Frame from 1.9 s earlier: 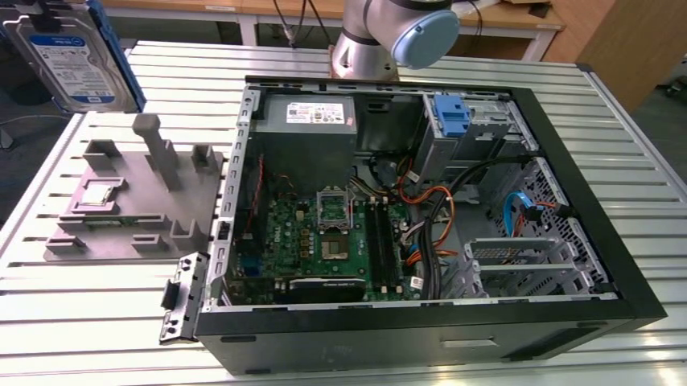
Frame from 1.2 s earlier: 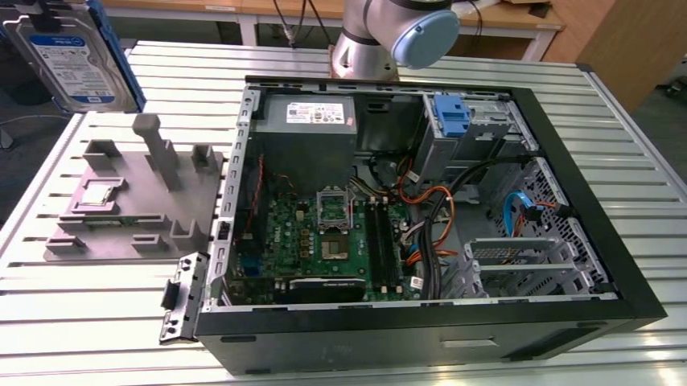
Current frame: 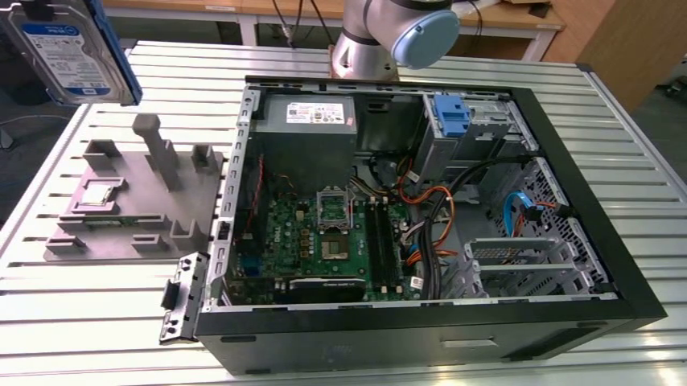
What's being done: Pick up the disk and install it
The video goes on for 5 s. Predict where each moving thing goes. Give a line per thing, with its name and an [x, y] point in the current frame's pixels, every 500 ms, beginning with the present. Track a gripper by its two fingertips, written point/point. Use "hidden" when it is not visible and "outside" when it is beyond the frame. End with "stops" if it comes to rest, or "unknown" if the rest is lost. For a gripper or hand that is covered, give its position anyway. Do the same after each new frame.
hard drive in blue caddy: [69, 51] [67, 47] [65, 44] [63, 42] [62, 39] [61, 38] [60, 36] [59, 35] [58, 33] stops
gripper: [60, 18]/[51, 30] [56, 11]/[47, 23] [56, 10]/[47, 22] [55, 9]/[46, 21] [53, 4]/[43, 16] [52, 3]/[42, 15] [51, 1]/[41, 13] outside/[39, 9] outside/[39, 9] outside/[37, 7] outside/[35, 3]

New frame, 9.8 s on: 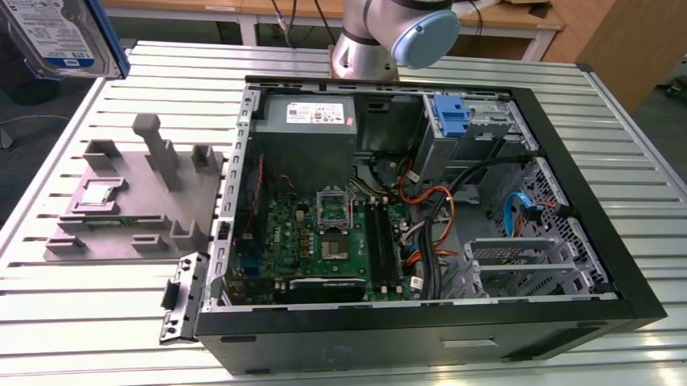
hard drive in blue caddy: [50, 19] [53, 19] [56, 18] [61, 18] [65, 18] [68, 18] [70, 18] [70, 18] [71, 18] [74, 18] [81, 18]

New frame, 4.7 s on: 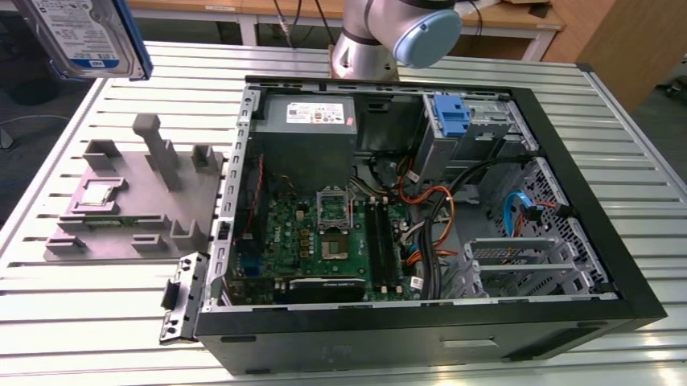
hard drive in blue caddy: [75, 18] [84, 19] [94, 19] [103, 19] [110, 19] [116, 20] [122, 20] [125, 20] [127, 20] [131, 21] [141, 21]

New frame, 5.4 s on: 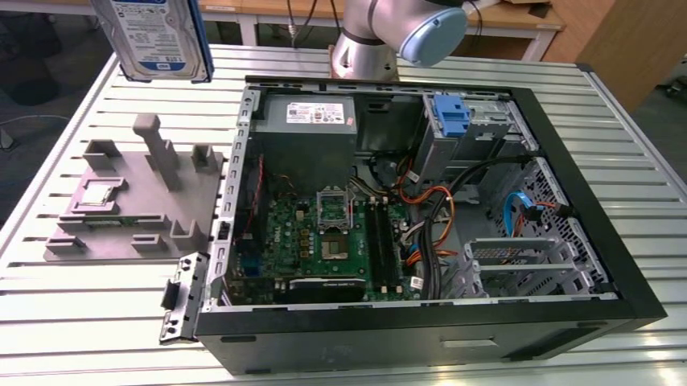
hard drive in blue caddy: [147, 21] [151, 23] [150, 25] [148, 28] [154, 29] [161, 30] [170, 30] [179, 31] [190, 31] [202, 32] [212, 32]
gripper: outside outside outside outside/[140, 0] outside/[143, 1] outside/[152, 2] outside/[163, 2] outside/[175, 3] outside/[187, 3] outside/[198, 4] outside/[210, 4]

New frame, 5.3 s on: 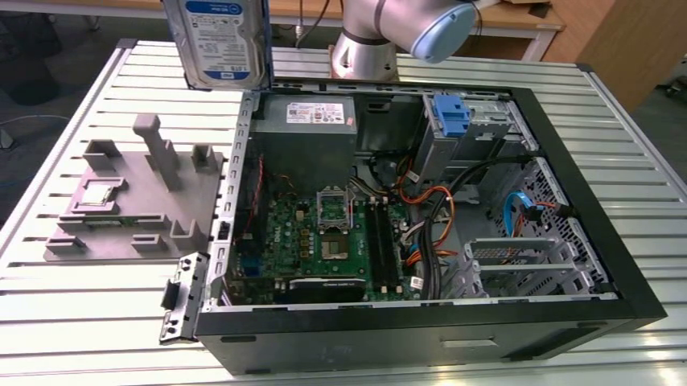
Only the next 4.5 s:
hard drive in blue caddy: [218, 32] [227, 33] [235, 33] [240, 34] [245, 34] [250, 34] [257, 34] [267, 35] [276, 36] [285, 36]
gripper: outside/[216, 4] outside/[226, 5] outside/[236, 5] outside/[245, 5] outside/[246, 5] outside/[249, 6] outside/[258, 6] outside/[268, 6] outside/[278, 6] outside/[288, 7]

